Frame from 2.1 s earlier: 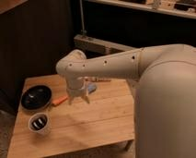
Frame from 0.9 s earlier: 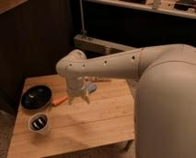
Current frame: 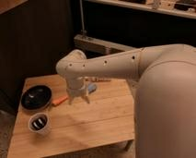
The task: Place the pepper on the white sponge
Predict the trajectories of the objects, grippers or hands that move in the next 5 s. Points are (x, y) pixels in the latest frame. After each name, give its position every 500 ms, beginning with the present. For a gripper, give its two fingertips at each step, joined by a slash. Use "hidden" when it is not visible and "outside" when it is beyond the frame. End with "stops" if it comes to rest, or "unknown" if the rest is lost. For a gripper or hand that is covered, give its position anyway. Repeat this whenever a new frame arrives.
robot's right gripper: (70, 103)/(89, 101) (71, 96)/(89, 91) (71, 90)/(87, 79) (69, 87)/(83, 75) (67, 82)/(72, 66) (72, 76)/(72, 59) (67, 73)/(64, 58) (72, 80)/(67, 65) (70, 87)/(66, 73) (70, 91)/(65, 78) (68, 93)/(64, 80)

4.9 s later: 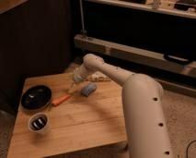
orange pepper: (60, 100) (60, 100) (60, 100) (60, 100) (60, 100) (62, 100) (68, 100) stops
robot's right gripper: (69, 93)/(65, 79) (67, 96)/(62, 83) (65, 100)/(60, 87) (63, 103)/(57, 90) (62, 103)/(58, 93) (61, 99)/(60, 97) (63, 94)/(62, 93) (69, 82)/(67, 75) (73, 90)/(67, 73) (72, 97)/(67, 80) (70, 101)/(64, 85)

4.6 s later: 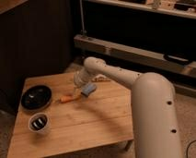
orange pepper: (69, 99) (69, 99) (69, 99) (69, 99) (69, 99) (70, 96) (71, 91) (78, 81) (87, 83) (87, 85) (86, 88)
robot's right gripper: (72, 98)/(66, 81) (70, 102)/(64, 86) (67, 106)/(62, 90) (65, 105)/(61, 93) (63, 100)/(63, 98) (63, 99)/(63, 98) (65, 90)/(64, 89) (73, 80)/(73, 79) (82, 83)/(82, 82) (81, 84)/(80, 83) (81, 87)/(81, 86)

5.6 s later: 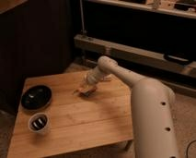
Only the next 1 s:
robot's right gripper: (81, 91)/(80, 85) (82, 96)/(78, 81) (82, 98)/(79, 82)

